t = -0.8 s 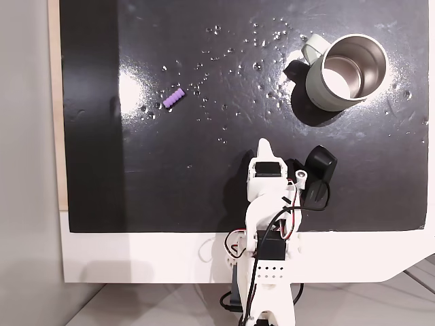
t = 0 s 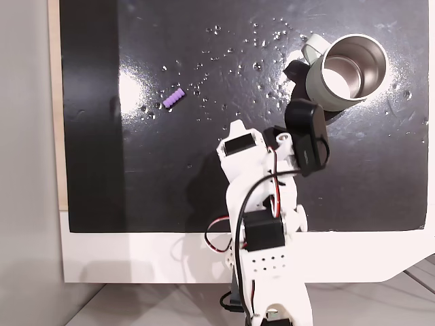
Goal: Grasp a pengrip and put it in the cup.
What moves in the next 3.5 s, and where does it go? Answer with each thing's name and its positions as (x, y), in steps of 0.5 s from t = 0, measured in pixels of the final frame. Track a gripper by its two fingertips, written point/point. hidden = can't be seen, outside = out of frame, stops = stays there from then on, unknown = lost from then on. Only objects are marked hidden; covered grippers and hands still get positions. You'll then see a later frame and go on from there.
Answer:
gripper: (240, 127)/(240, 127) (211, 105)/(200, 84) (191, 101)/(177, 71) (183, 105)/(170, 79) (174, 111)/(170, 104) (176, 109)/(176, 109) (198, 91)/(198, 91) (330, 79)/(330, 79)

